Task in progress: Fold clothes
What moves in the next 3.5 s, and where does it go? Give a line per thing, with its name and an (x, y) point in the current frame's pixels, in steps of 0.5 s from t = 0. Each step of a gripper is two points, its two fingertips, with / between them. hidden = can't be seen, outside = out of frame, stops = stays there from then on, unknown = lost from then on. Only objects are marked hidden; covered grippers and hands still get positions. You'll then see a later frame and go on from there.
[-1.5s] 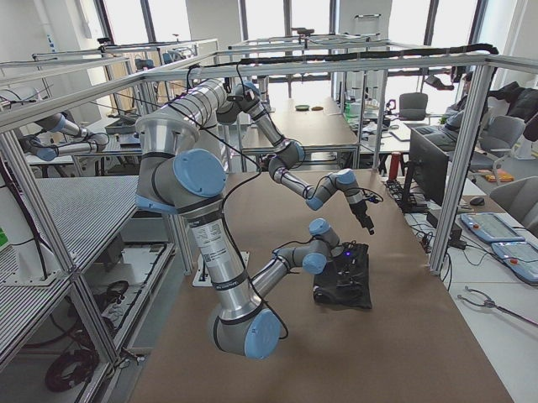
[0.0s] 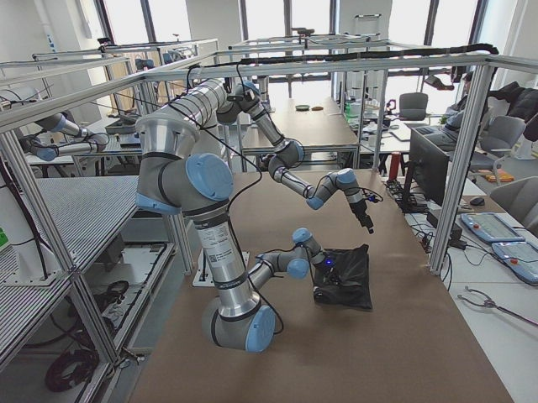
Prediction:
left gripper: (335, 285)/(340, 283) (352, 290)/(356, 288) (369, 295)/(373, 293) (381, 301)/(385, 298) (399, 327)/(403, 324) (419, 368)/(424, 365) outside outside
right gripper: (370, 233)/(373, 232) (370, 233)/(373, 232) (370, 233)/(373, 231) (370, 230)/(373, 228) (366, 217)/(369, 215) (355, 191)/(357, 189) (341, 170)/(343, 168) (331, 156)/(334, 154)

